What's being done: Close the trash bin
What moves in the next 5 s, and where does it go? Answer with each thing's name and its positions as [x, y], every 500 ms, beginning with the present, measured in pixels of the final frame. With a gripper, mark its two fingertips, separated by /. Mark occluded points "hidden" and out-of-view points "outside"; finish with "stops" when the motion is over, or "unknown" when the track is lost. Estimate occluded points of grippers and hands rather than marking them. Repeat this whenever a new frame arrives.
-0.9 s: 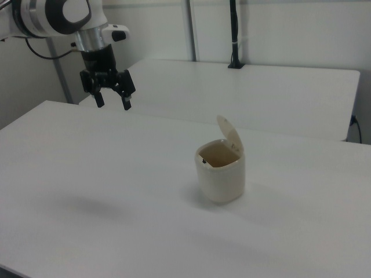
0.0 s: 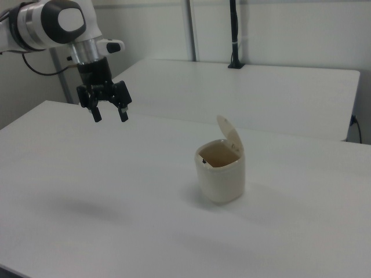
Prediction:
cream trash bin lid: [231, 135] [231, 135] [231, 135] [231, 135] [231, 135] [231, 135] [231, 135] [227, 141] [223, 147] [221, 151] [220, 152]
gripper: [125, 121]/[100, 122] [130, 114]/[104, 112] [129, 115]/[114, 113] [130, 111]/[128, 111] [169, 94]/[168, 94] [215, 90]/[215, 90] [241, 107]/[240, 106] [234, 118]/[233, 117] [214, 138]/[213, 138] [209, 156]/[208, 156] [208, 157]/[207, 157]

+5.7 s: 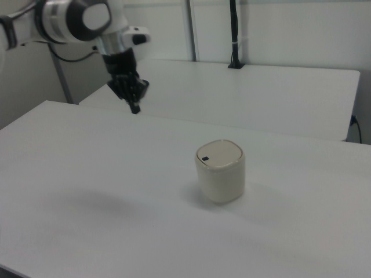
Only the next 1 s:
gripper: [137, 113]/[136, 113] [112, 113]/[106, 113] [121, 111]/[97, 109]

